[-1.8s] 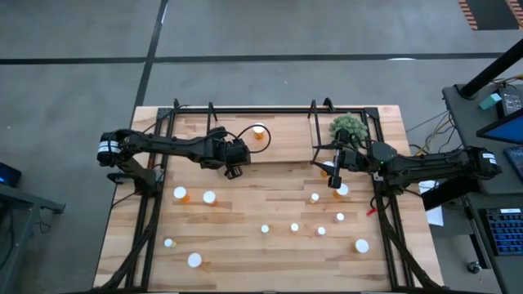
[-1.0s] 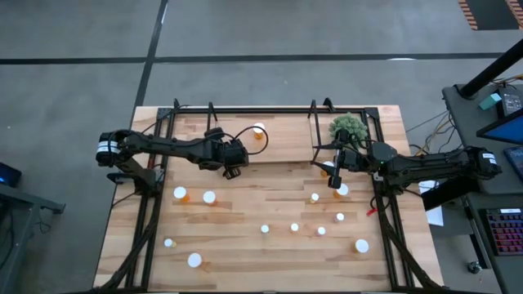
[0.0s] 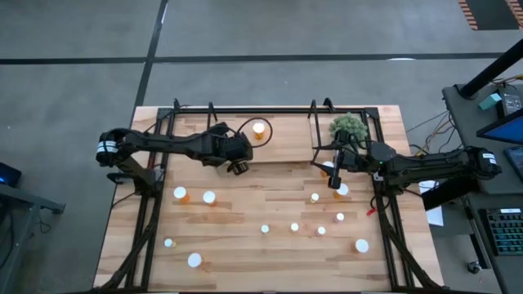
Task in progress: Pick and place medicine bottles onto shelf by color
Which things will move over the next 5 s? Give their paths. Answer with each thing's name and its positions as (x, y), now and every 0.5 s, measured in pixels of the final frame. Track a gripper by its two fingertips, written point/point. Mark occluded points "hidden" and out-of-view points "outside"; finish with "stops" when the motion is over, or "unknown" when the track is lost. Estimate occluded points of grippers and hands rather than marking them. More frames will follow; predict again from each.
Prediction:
robot's left gripper: (239, 144)/(239, 144) (261, 129)/(261, 129) (264, 124)/(264, 124) (266, 123)/(266, 123) (267, 122)/(267, 122) (269, 120)/(269, 120) (269, 120)/(269, 120) (269, 129)/(269, 129) (253, 156)/(253, 156) (242, 156)/(242, 156) (239, 155)/(239, 155)
robot's right gripper: (310, 162)/(311, 149) (307, 167)/(308, 155) (307, 167)/(308, 155) (307, 167)/(308, 155) (307, 167)/(308, 155) (307, 167)/(308, 156) (307, 167)/(308, 156) (306, 170)/(306, 159) (295, 184)/(294, 172) (278, 220)/(274, 205) (269, 238)/(264, 225)

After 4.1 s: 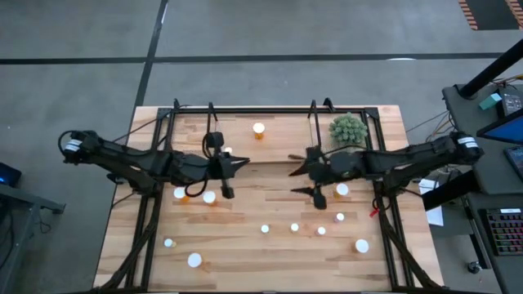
small white-capped bottle: (265, 229) hidden hidden hidden hidden hidden hidden (274, 149) (274, 149) hidden hidden
robot's left gripper: (250, 158)/(250, 158) (241, 154)/(241, 154) (240, 154)/(240, 154) (240, 155)/(240, 155) (242, 167)/(242, 167) (246, 176)/(246, 176) (242, 172)/(242, 172) stops
robot's right gripper: (289, 192)/(288, 178) (274, 227)/(270, 213) (266, 238)/(262, 225) (264, 235)/(261, 227) (263, 223)/(261, 217) (268, 163)/(268, 158) (272, 151)/(272, 146) (272, 151)/(273, 146) (272, 151)/(273, 146) (271, 150)/(273, 146) (268, 150)/(270, 146)

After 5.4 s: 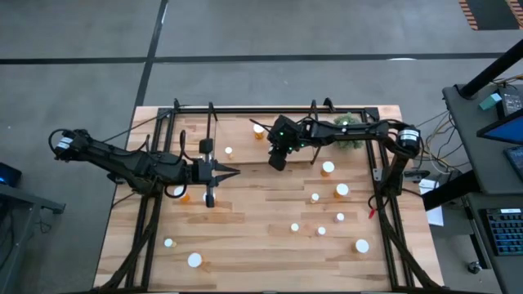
robot's left gripper: (240, 171)/(240, 171) (240, 171)/(240, 171) (242, 175)/(242, 175) (238, 195)/(238, 195) (211, 200)/(211, 200) (204, 193)/(212, 200) (205, 192)/(214, 202) (207, 194)/(213, 200) (215, 196)/(221, 202) (215, 196)/(225, 207) (210, 197)/(220, 207)
robot's right gripper: (269, 152)/(271, 148) (268, 153)/(271, 145) (269, 159)/(271, 149) (280, 183)/(280, 172) (286, 187)/(286, 175) stops

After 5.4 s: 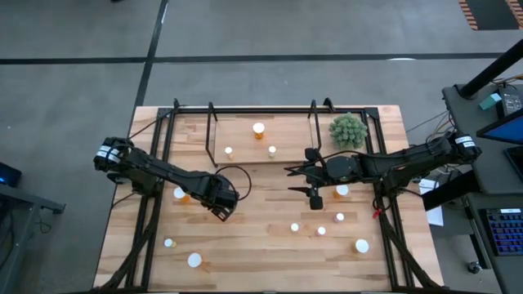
robot's left gripper: (211, 199)/(218, 206) (232, 193)/(238, 201) (244, 167)/(247, 177) (258, 144)/(258, 154) (258, 141)/(259, 151) (256, 143)/(258, 152) (256, 140)/(259, 152) (258, 138)/(260, 149) (275, 159)/(275, 173) (273, 185)/(271, 201) (258, 174)/(258, 190)
robot's right gripper: (288, 188)/(287, 177) (288, 188)/(287, 177) (295, 184)/(293, 173) (296, 184)/(295, 173) (296, 184)/(295, 173) (296, 184)/(295, 173) (296, 184)/(295, 173) (297, 185)/(295, 173) (297, 185)/(296, 174) (298, 189)/(297, 178) (311, 187)/(314, 179)

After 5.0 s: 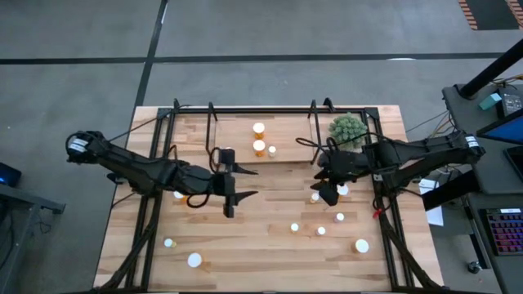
orange pill bottle with white cap: hidden hidden hidden hidden hidden (319, 167) (298, 171) (270, 142) (264, 116) stops
robot's left gripper: (258, 174)/(258, 190) (247, 160)/(250, 175) (233, 152)/(237, 167) stops
robot's right gripper: (311, 187)/(314, 179) (323, 176)/(333, 168) (323, 169)/(337, 162) (321, 172)/(334, 165) (322, 170)/(330, 166) (318, 172)/(325, 166) (300, 180)/(303, 171) (266, 142)/(269, 131) (264, 114)/(267, 105) (268, 117)/(270, 109) (266, 121)/(268, 113)

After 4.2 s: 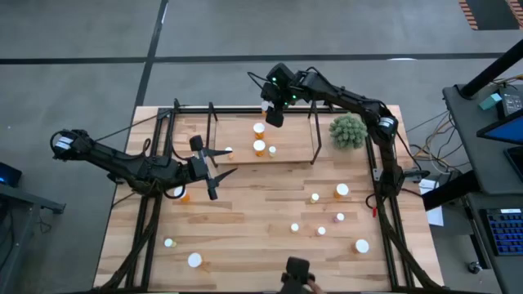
orange pill bottle with white cap: (266, 109) (266, 113) (266, 117) (266, 121) (266, 121) (266, 121) (266, 121) (266, 121) (263, 120) (262, 120) hidden
robot's right gripper: (266, 111)/(269, 102) (267, 119)/(269, 111) (266, 122)/(268, 114) (265, 123)/(268, 115) (265, 124)/(267, 116) (265, 125)/(268, 115) (268, 119)/(272, 108) (275, 122)/(276, 120) (269, 115)/(269, 115) (270, 117)/(270, 117) (264, 113)/(264, 113)

